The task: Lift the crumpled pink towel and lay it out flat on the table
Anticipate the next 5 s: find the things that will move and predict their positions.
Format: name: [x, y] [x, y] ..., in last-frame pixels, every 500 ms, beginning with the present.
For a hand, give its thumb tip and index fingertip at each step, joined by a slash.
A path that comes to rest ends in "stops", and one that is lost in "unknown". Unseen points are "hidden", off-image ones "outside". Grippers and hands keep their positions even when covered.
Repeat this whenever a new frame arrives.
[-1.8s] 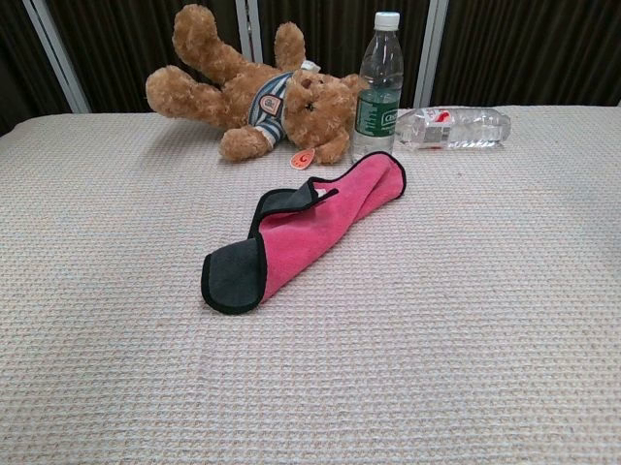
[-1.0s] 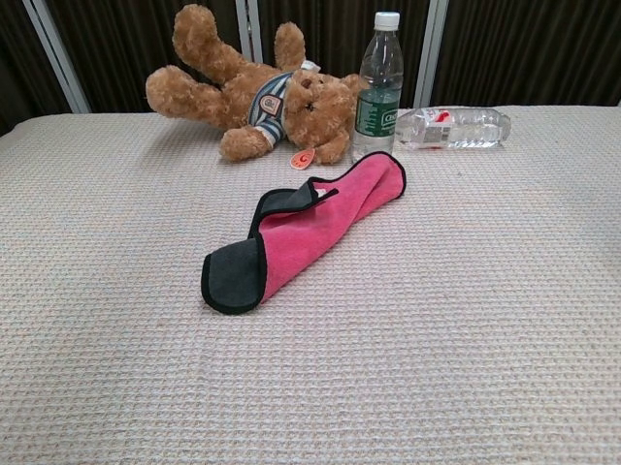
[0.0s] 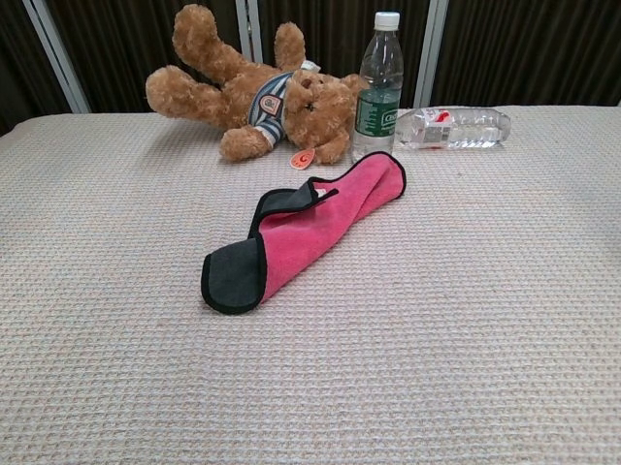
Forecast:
pink and grey towel: [301, 231] [301, 231] [301, 231] [301, 231] [301, 231] [301, 231] [301, 230] [301, 229] [302, 219] [327, 183] [381, 139]
left robot hand: outside outside [274, 196]/[282, 157] [314, 210]/[318, 178] [330, 218]/[333, 194] [320, 205]/[322, 194] [316, 198]/[318, 189] [316, 191]/[318, 186] [324, 132]/[326, 126] outside outside

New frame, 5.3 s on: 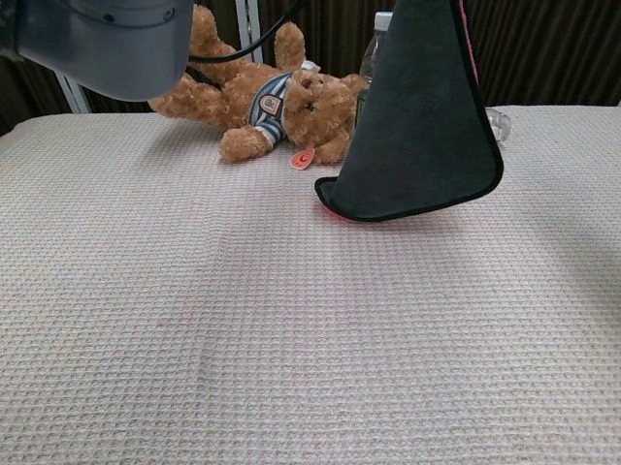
pink and grey towel: [419, 126] [427, 122] [465, 117] [460, 118] [448, 115] [439, 110] [447, 103] [433, 118] [436, 118] [442, 147] [442, 190]
left robot hand: outside outside outside outside outside outside outside outside outside [319, 58]/[321, 54] [291, 153]/[289, 148]
right robot hand: outside [560, 150]/[555, 53] [550, 133]/[554, 48] [523, 161]/[532, 86] [515, 163]/[525, 122] [548, 120]/[555, 111] [587, 51]/[593, 45] outside [536, 18]/[543, 14] [553, 118]/[576, 110] [562, 205]/[590, 197]

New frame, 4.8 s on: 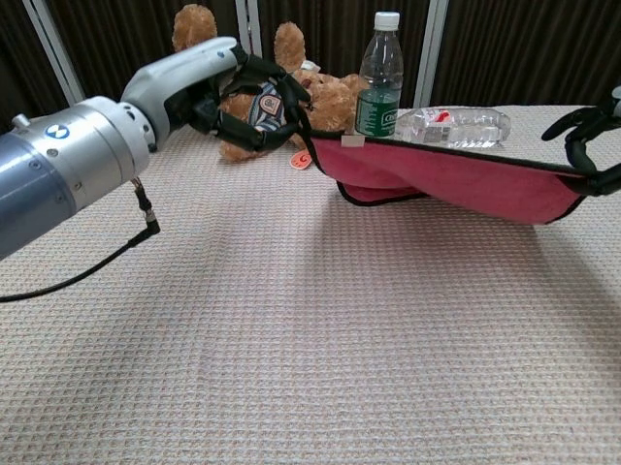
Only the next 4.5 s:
pink and grey towel: [446, 176] [437, 211] [435, 226] [437, 244] [439, 259] [440, 272] [439, 282] [447, 303] [449, 319] [450, 324]
left robot hand: [296, 127]/[294, 122] [284, 193]/[281, 187] [272, 220]/[269, 213] [252, 244]/[251, 237] [243, 267]/[242, 260] [244, 289]/[243, 282] [268, 311]/[267, 305] [275, 350]/[286, 320] [224, 342]/[251, 275] [142, 261]/[170, 191]
right robot hand: [561, 178]/[587, 171] [565, 244]/[594, 236] [582, 270]/[609, 262] [592, 305]/[618, 295] [599, 329]/[619, 320] [597, 351]/[619, 343] [597, 363]/[619, 352] [607, 385]/[608, 353] [614, 378]/[562, 279] outside

